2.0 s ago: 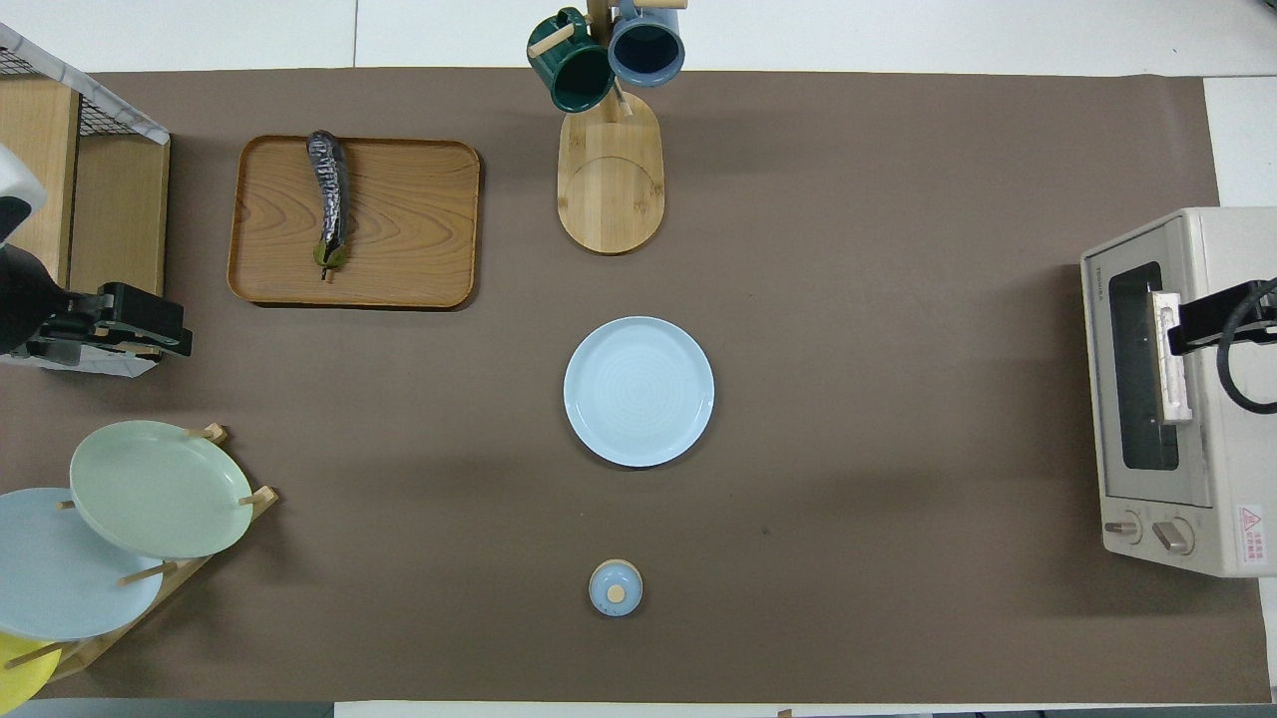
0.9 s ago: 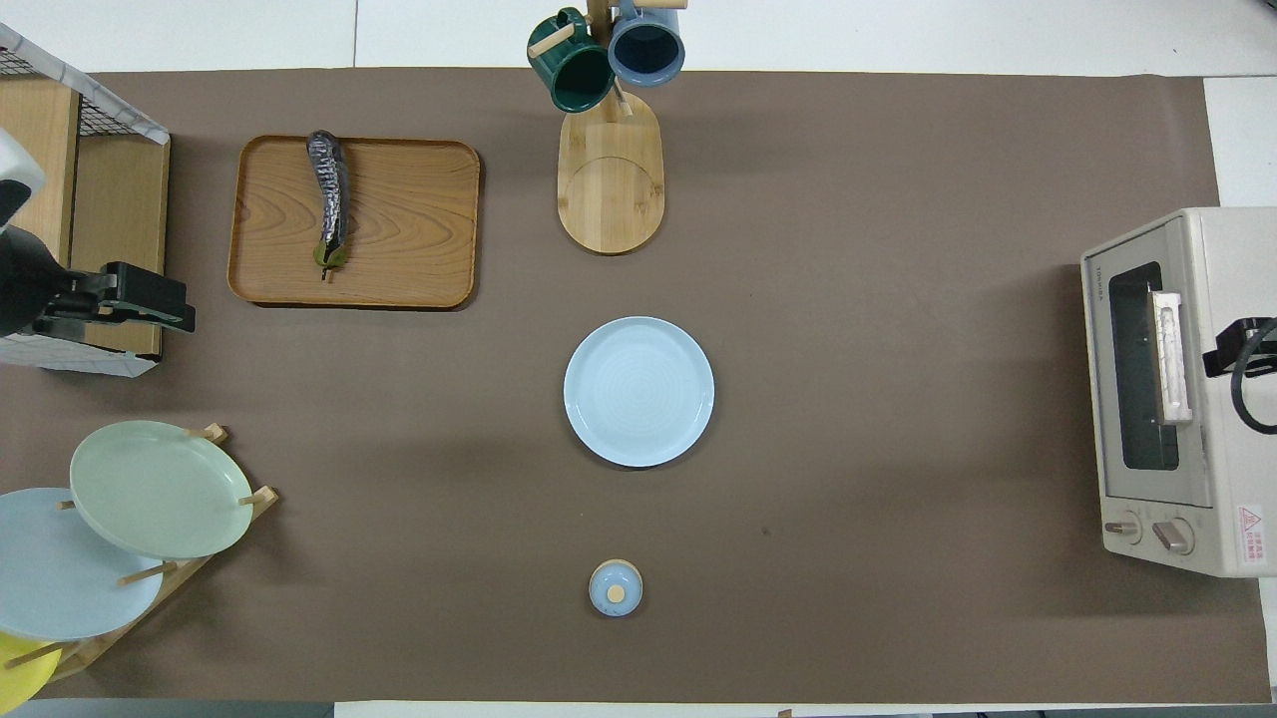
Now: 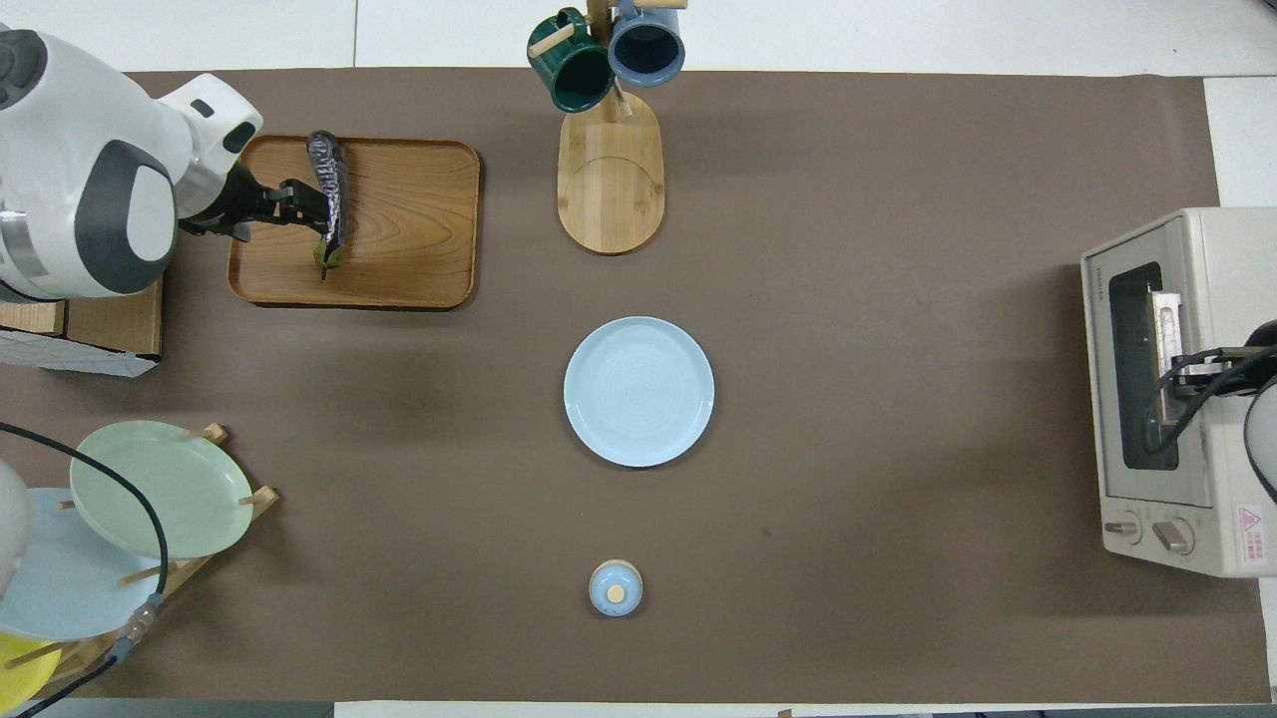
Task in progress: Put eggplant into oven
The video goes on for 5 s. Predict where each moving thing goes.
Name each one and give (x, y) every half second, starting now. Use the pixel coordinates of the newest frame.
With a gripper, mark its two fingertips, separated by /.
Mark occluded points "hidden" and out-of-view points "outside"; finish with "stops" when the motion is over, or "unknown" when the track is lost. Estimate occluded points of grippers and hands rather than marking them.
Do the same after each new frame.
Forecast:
dark purple eggplant: (331, 201) (331, 201) (331, 201) (338, 202) (346, 225) (432, 285) (610, 378) (641, 385) (654, 383) stops
oven door with glass window: (1145, 363) (1120, 363) (1066, 369) (1039, 373) stops
robot's left gripper: (318, 221)/(245, 229) (357, 198)/(293, 204) (369, 211)/(315, 211) (349, 213)/(331, 213) (343, 226)/(322, 229) (517, 324)/(495, 328) (643, 390)/(625, 393) (649, 385)/(622, 390) (550, 308)/(473, 325) (347, 257)/(263, 269) (227, 278)/(134, 286)
robot's right gripper: (1181, 388)/(1180, 388) (1074, 387)/(1073, 387) (975, 382)/(974, 382) (957, 384)/(956, 384) (930, 384)/(929, 384) (902, 385)/(873, 378) (902, 386)/(870, 378) (914, 388)/(862, 375) (841, 374)/(787, 369) (632, 388)/(585, 386) (574, 393)/(535, 392)

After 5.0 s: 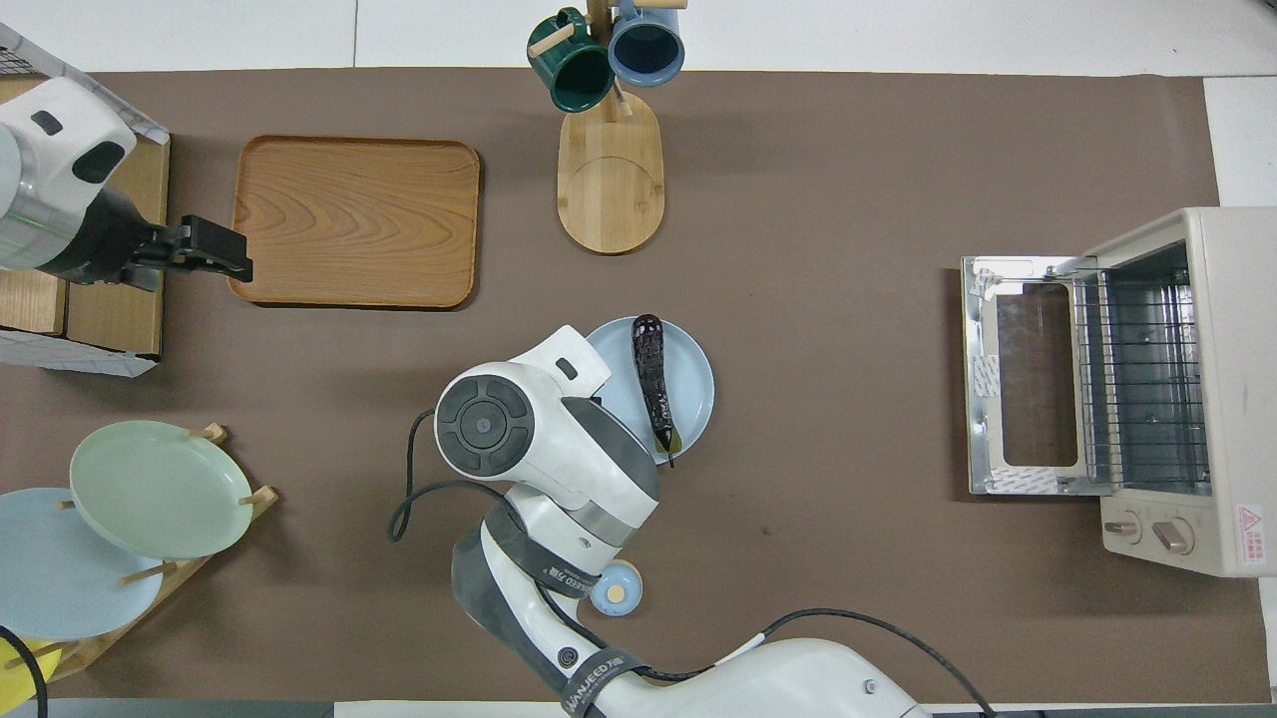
dark purple eggplant: (654, 383) (654, 383) (666, 430) (808, 404) hidden hidden hidden hidden hidden hidden hidden
light blue plate: (638, 391) (638, 391) (656, 424) (801, 404) hidden hidden (1141, 387) hidden (1165, 399) stops
robot's left gripper: (223, 282)/(128, 290) (205, 321)/(103, 326) (218, 332)/(114, 334) (204, 331)/(99, 334) (196, 325)/(91, 331) stops
robot's right gripper: (577, 391)/(538, 390) (580, 413)/(555, 414) (584, 424)/(582, 424) (706, 395)/(705, 395) (976, 393)/(974, 393) (1077, 393)/(1075, 394) (1079, 395)/(1057, 398) (991, 365)/(987, 365) (937, 359)/(936, 359) (935, 369)/(935, 369) (953, 374)/(952, 374)

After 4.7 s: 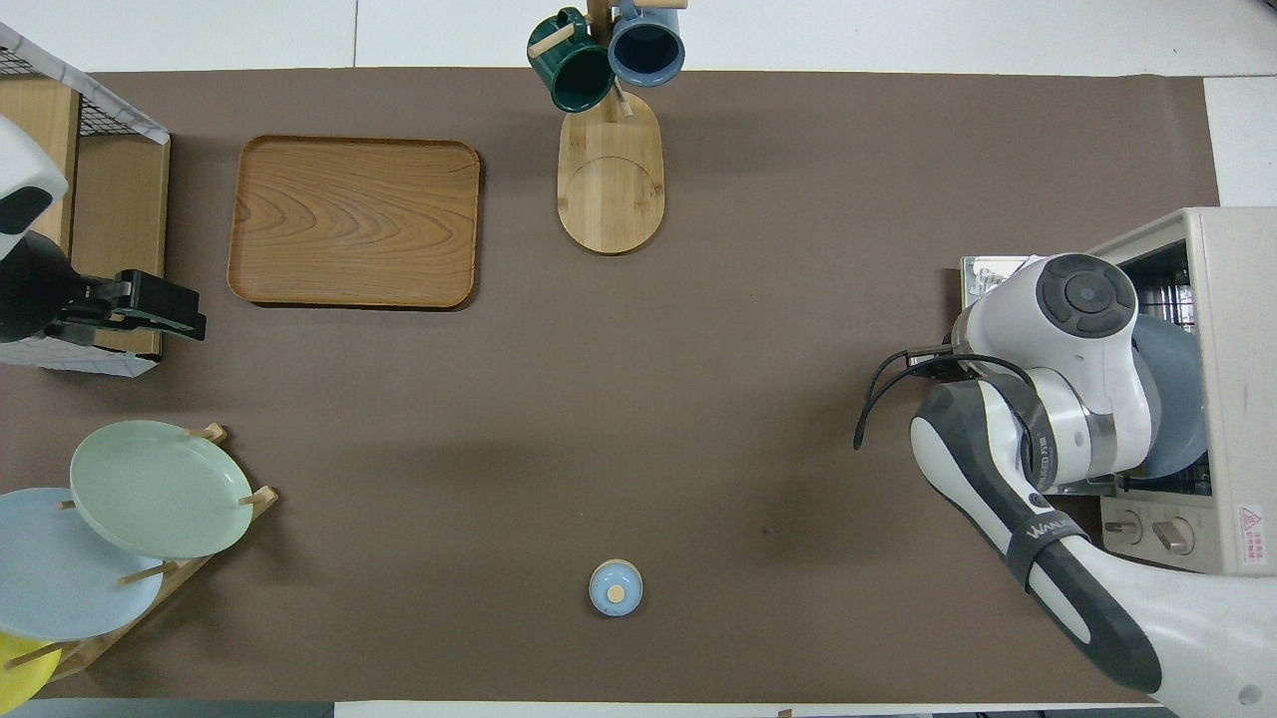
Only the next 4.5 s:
light blue plate: (1165, 399) (1174, 399) hidden (1193, 395) stops
oven door with glass window: (1036, 375) (1053, 371) (1095, 365) (1135, 363) (1145, 363) stops
robot's right gripper: (943, 372)/(942, 372) (965, 371)/(964, 371) (1142, 359)/(1141, 359) (1238, 354)/(1233, 354) (1265, 338)/(1201, 348) outside/(1170, 343) outside/(1169, 336) outside/(1175, 331) stops

